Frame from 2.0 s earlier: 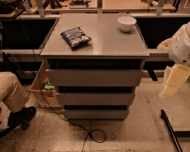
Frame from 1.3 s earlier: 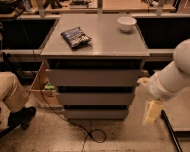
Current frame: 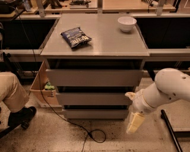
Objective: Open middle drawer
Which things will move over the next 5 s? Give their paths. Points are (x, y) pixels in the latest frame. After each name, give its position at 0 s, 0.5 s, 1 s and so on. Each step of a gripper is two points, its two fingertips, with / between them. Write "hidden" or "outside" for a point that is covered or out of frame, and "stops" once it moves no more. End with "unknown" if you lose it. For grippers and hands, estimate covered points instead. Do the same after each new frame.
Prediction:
gray drawer: (95, 97) (95, 97) (95, 97) (95, 97) (95, 97) (95, 97) (95, 97) (95, 98) (95, 101) (95, 106) (95, 110)
robot gripper: (126, 94)/(129, 133) (117, 95)/(116, 129) (111, 94)/(109, 124) (108, 93)/(104, 121) (108, 93)/(104, 120) (109, 90)/(104, 116) (110, 88)/(104, 112) (108, 90)/(103, 107) (105, 98)/(103, 108) (101, 106)/(101, 114) (96, 111)/(99, 127)

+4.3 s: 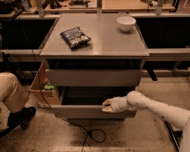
gray drawer: (95, 104) (95, 109) (95, 111) (95, 111) (95, 111) (95, 113) (95, 115) stops
robot gripper: (103, 104)/(102, 110) (98, 109)/(100, 123) (96, 106)/(102, 134) (95, 110)/(100, 134) (95, 115)/(97, 131) (95, 119)/(96, 127) (96, 123)/(98, 128) (96, 111)/(102, 130) (99, 101)/(105, 124) (101, 104)/(103, 115) (101, 108)/(101, 109)

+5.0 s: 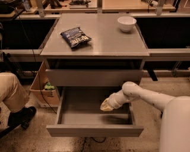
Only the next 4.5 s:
gray drawer: (95, 115) (95, 115) (95, 115) (95, 115) (95, 116) (95, 119) (95, 122) (95, 124) stops
robot gripper: (101, 108)/(101, 109) (100, 113)/(101, 115) (100, 119)/(101, 120) (99, 122)/(100, 124) (99, 125)/(99, 127) (98, 130)/(99, 132) (99, 136)/(100, 138) (99, 137)/(100, 139) (101, 133)/(102, 136) (103, 130)/(104, 133)

